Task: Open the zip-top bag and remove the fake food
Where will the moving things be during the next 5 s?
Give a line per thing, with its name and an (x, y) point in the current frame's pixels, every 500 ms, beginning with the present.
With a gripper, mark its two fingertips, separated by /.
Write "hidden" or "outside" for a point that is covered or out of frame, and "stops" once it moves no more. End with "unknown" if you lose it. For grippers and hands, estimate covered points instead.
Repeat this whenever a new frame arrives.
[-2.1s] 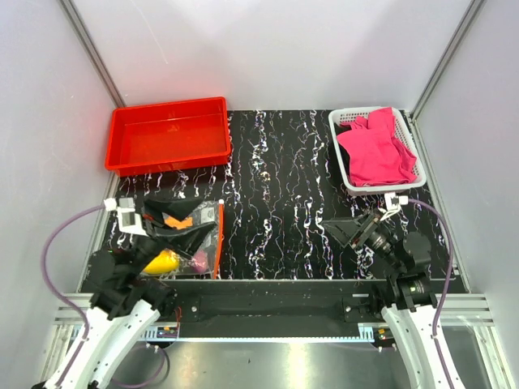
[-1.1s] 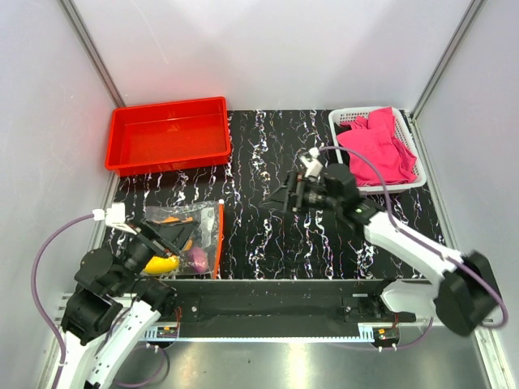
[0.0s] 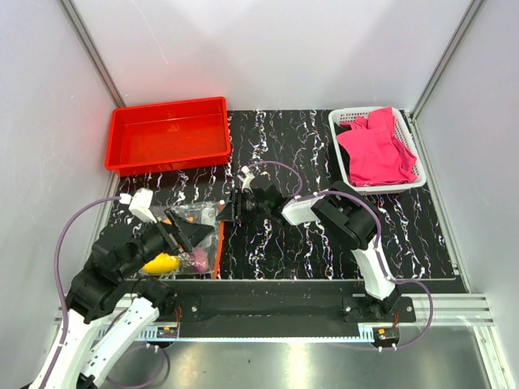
clear zip-top bag with orange zipper: (183, 239) (182, 237) (199, 213) (226, 208) (239, 214) (234, 218) (235, 220) (232, 221) (231, 220) stops
black fake grapes: hidden hidden hidden hidden (232, 209) (228, 215) (230, 218) (226, 219) stops
purple fake onion: (198, 259) (199, 256) (216, 227) (246, 223) (264, 227) (262, 228) (265, 231) (262, 229) (261, 226) (260, 221) (260, 221)
robot's left gripper: (196, 228)/(213, 226) (195, 223)/(214, 221) (177, 197)/(204, 193) (188, 194)/(214, 199) (205, 181)/(227, 192) (219, 184)/(233, 199) (226, 193)/(226, 193) (221, 191)/(221, 191) (218, 190)/(218, 190) stops
robot's right gripper: (218, 218)/(224, 218) (212, 209)/(212, 209) (207, 178)/(207, 178) (226, 185)/(226, 185) (233, 188)/(233, 188) (236, 194)/(236, 194) (237, 196)/(237, 196) (225, 192)/(222, 176) (216, 182)/(215, 173) (214, 180)/(214, 177) (213, 181)/(213, 177)

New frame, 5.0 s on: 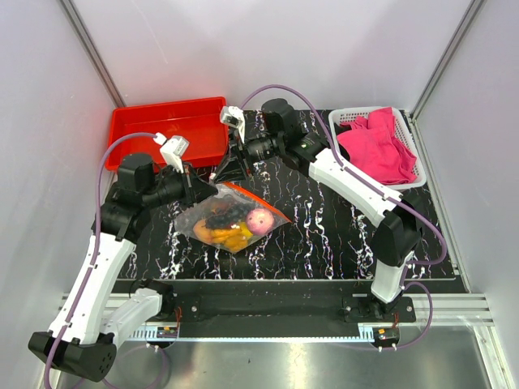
clear zip-top bag with orange zipper: (230, 218) (220, 218) (210, 216) (199, 210) (173, 205) (156, 205) (164, 210) (180, 217) (191, 218) (194, 219) (197, 216)
black fake grapes: (225, 217) (214, 216) (203, 213) (193, 209) (166, 207) (146, 209) (157, 212) (181, 215) (186, 220) (191, 222) (192, 218)
purple fake onion: (260, 221) (248, 228) (237, 229) (230, 216) (204, 204) (184, 202) (193, 203) (212, 201) (218, 215) (225, 217) (225, 214)
robot's left gripper: (217, 189)/(217, 189) (215, 188)/(215, 188) (204, 185)/(204, 185) (190, 178)/(190, 178) (142, 178)/(142, 178) (114, 177)/(114, 177) (127, 179)/(127, 179) (158, 186)/(158, 186) (178, 191)/(178, 191) (184, 191)/(184, 191) (186, 187)/(186, 187)
robot's right gripper: (214, 181)/(213, 176) (213, 178)/(213, 178) (209, 178)/(209, 178) (212, 182)/(212, 182) (214, 186)/(214, 186) (216, 189)/(216, 189) (218, 196)/(217, 181) (214, 195)/(215, 178) (213, 192)/(216, 176) (213, 193)/(213, 183) (212, 193)/(212, 188)

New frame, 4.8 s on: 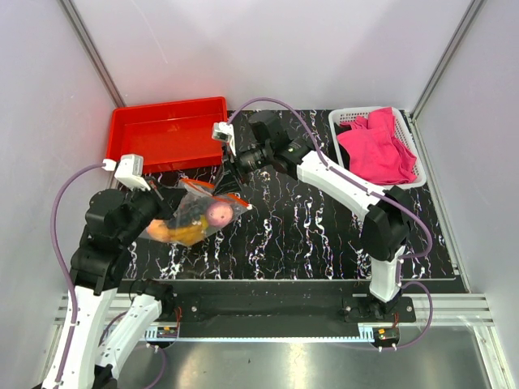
clear zip-top bag with orange zipper: (193, 215) (203, 218) (225, 198) (233, 192) (227, 204) (224, 210) (227, 208) (229, 207) (226, 209) (222, 210) (221, 209)
black fake grapes: (188, 215) (196, 221) (213, 203) (227, 194) (223, 204) (218, 210) hidden hidden hidden (216, 205) (213, 200)
purple fake onion: (219, 214) (233, 213) (246, 208) (251, 205) (242, 216) (234, 223) (233, 222) (232, 222) (235, 222) stops
robot's left gripper: (186, 188)/(186, 188) (186, 186)/(186, 186) (183, 189)/(197, 188) (202, 202)/(212, 200) (212, 201)/(215, 200) (218, 208)/(222, 207) (216, 211)/(231, 208) (217, 211)/(223, 210) (216, 210)/(218, 210) (211, 195)/(213, 194) (209, 185)/(210, 184)
robot's right gripper: (213, 194)/(213, 186) (213, 190)/(213, 190) (230, 174)/(230, 174) (230, 169)/(230, 169) (210, 188)/(210, 188) (206, 187)/(206, 187) (209, 185)/(209, 185) (211, 183)/(211, 183) (209, 184)/(209, 184) stops

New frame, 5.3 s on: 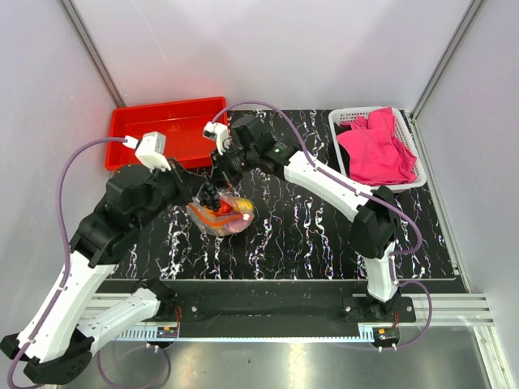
clear zip-top bag with orange zipper: (220, 210) (229, 199) (248, 188) (255, 187) (255, 187) (254, 191) (252, 201) (251, 208) (246, 212) (252, 209) (254, 215)
black fake grapes: (208, 196) (190, 171) (176, 145) (192, 144) (212, 147) stops
purple fake onion: (235, 223) (244, 216) (259, 208) (264, 207) (264, 207) (262, 210) (264, 217) (265, 223) (256, 230) (256, 228) (256, 235)
robot's left gripper: (203, 177)/(204, 177) (176, 155)/(178, 155) (169, 124)/(169, 124) (192, 111)/(193, 111) (181, 132)/(198, 125) (196, 170)/(211, 164) (219, 230)/(229, 226) (232, 220)/(239, 216) (246, 205)/(252, 203) (249, 208)/(262, 206) (252, 217)/(267, 216)
robot's right gripper: (210, 187)/(210, 187) (231, 177)/(231, 177) (252, 166)/(252, 166) (255, 165)/(255, 165) (259, 165)/(259, 165) (254, 169)/(254, 169) (244, 190)/(244, 190) (244, 192)/(244, 192) (243, 186)/(243, 186) (246, 187)/(246, 187) (251, 193)/(251, 193)

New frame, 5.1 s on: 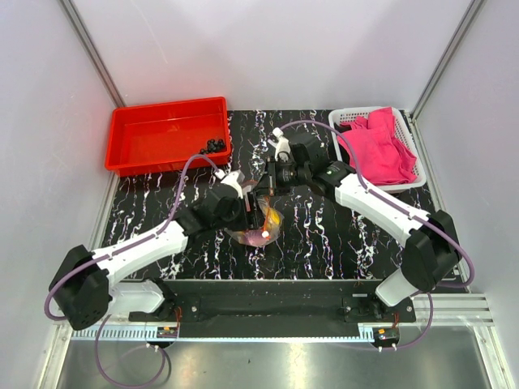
clear zip-top bag with orange zipper: (255, 216) (256, 223) (253, 229) (250, 234) (251, 234) (250, 234) (249, 233) (250, 233) stops
purple fake onion: (255, 237) (256, 243) (259, 248) (261, 250) (262, 249) (259, 245) (254, 238) (244, 227) (230, 210) (207, 171) (197, 147)
robot's left gripper: (251, 221)/(267, 220) (250, 232)/(268, 233) (248, 242)/(268, 246) (248, 242)/(271, 246) (252, 244)/(273, 248) (254, 244)/(272, 247) (247, 236)/(264, 239) (232, 233)/(251, 234) (224, 217)/(242, 217) (195, 170)/(212, 164) (187, 143)/(200, 133)
robot's right gripper: (251, 195)/(251, 195) (251, 204)/(251, 204) (255, 214)/(255, 214) (259, 217)/(259, 217) (263, 219)/(263, 219) (263, 220)/(263, 220) (263, 220)/(263, 220) (263, 219)/(263, 219) (266, 224)/(266, 224) (268, 219)/(268, 219) (267, 218)/(267, 218)

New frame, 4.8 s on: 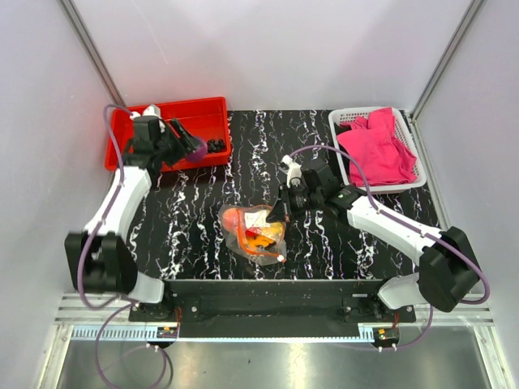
clear zip-top bag with orange zipper: (254, 233) (255, 232) (255, 231) (256, 233) (256, 230) (254, 227) (262, 225) (263, 228) (262, 230) stops
purple fake onion: (195, 148) (199, 144) hidden (146, 133) (145, 130) stops
robot's left gripper: (186, 153)/(199, 143) (188, 146)/(202, 139) (176, 157)/(194, 145) (211, 182)/(225, 176) (239, 236)/(247, 236) (254, 220)/(262, 220) (250, 223)/(261, 224) (257, 221)/(269, 224) (255, 224)/(272, 230) (254, 225)/(268, 230) (246, 230)/(264, 236)
robot's right gripper: (268, 219)/(268, 219) (268, 217)/(268, 217) (267, 216)/(267, 216) (263, 216)/(263, 216) (259, 219)/(259, 219) (251, 198)/(251, 198) (251, 199)/(251, 199) (254, 203)/(254, 203) (258, 203)/(258, 203) (259, 204)/(259, 204) (257, 211)/(257, 211)

